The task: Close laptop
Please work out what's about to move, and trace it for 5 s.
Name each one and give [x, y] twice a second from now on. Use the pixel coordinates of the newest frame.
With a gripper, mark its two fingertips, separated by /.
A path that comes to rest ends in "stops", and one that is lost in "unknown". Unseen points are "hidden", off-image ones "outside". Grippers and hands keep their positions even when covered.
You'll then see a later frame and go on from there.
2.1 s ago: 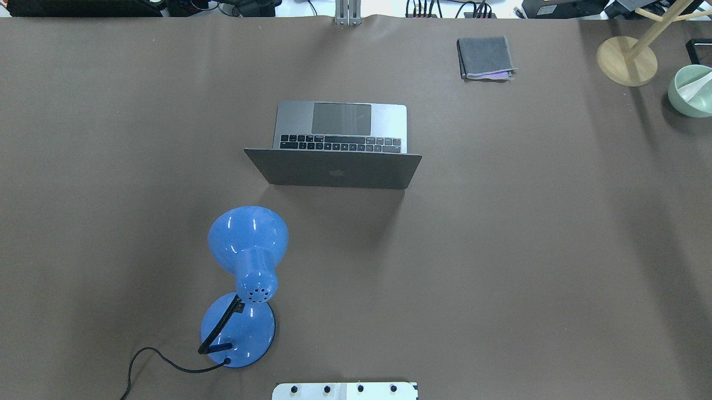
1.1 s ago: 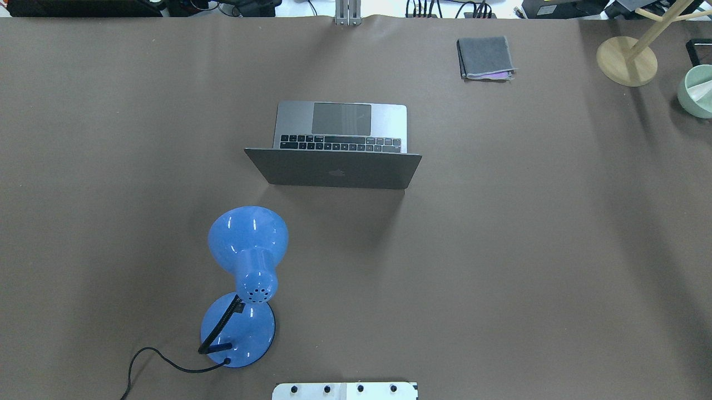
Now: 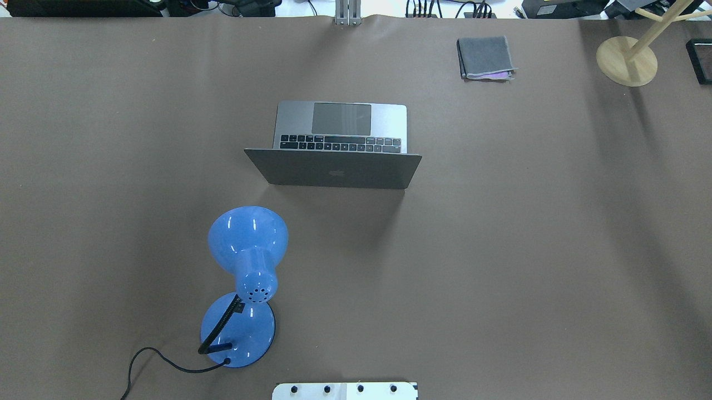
robot's left gripper: outside outside outside [43, 119]/[83, 124] [105, 138]/[139, 140] [162, 147]/[162, 147] [192, 166]/[192, 166] [237, 186]/[237, 186] [268, 175]/[268, 175] [275, 166]/[275, 166] [278, 163]/[278, 163]
robot's right gripper: outside outside [696, 157]/outside [626, 182]/[673, 188] [579, 207]/[613, 211] [526, 218]/[526, 218] [462, 219]/[462, 219] [429, 211]/[429, 211] [409, 205]/[409, 205] [397, 189]/[397, 189] [390, 162]/[390, 162]

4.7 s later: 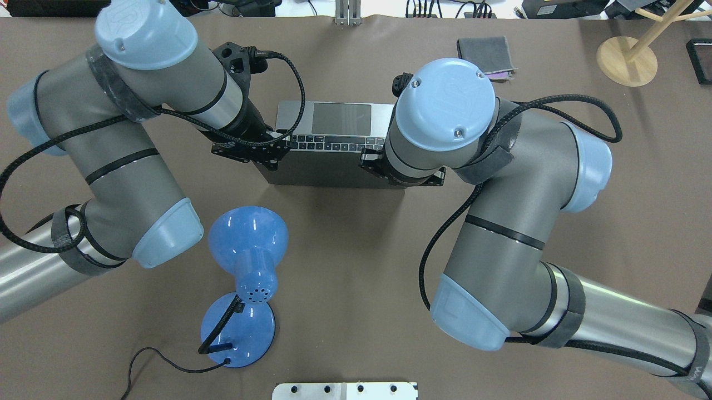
robot's left gripper: [275, 165]/[275, 165] [280, 162]/[280, 162] [282, 154]/[282, 154] [286, 138]/[286, 138] [286, 114]/[286, 114] [289, 101]/[289, 101] [286, 93]/[286, 93] [283, 87]/[283, 87] [281, 91]/[281, 91] [286, 106]/[286, 106] [291, 94]/[291, 94]
robot's right gripper: [394, 180]/[394, 180] [390, 156]/[390, 156] [388, 146]/[388, 146] [388, 133]/[388, 133] [392, 124]/[392, 124] [386, 113]/[386, 113] [381, 99]/[381, 99] [379, 95]/[379, 95] [380, 99]/[380, 99] [381, 108]/[381, 108] [380, 91]/[380, 91]

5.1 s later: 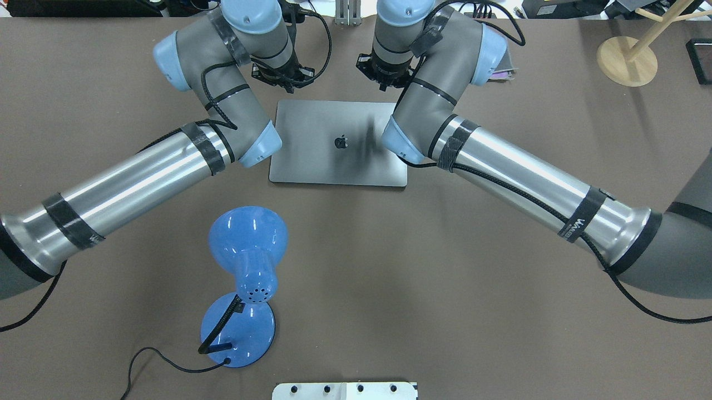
robot's left gripper: [292, 89]/[292, 89] [259, 84]/[277, 86] [126, 71]/[173, 82] outside/[8, 96] outside outside outside stops
robot's right gripper: [386, 86]/[386, 86] [454, 73]/[465, 76] [565, 86]/[605, 89] outside outside outside outside stops

